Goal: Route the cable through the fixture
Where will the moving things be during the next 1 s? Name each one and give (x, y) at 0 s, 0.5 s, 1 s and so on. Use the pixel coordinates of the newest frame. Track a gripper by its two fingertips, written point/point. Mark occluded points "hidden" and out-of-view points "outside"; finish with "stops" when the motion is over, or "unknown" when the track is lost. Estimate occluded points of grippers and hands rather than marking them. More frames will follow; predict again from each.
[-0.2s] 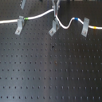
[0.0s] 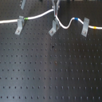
robot gripper: (55, 16)/(57, 16) (56, 15)/(58, 14) (54, 13)/(56, 12)

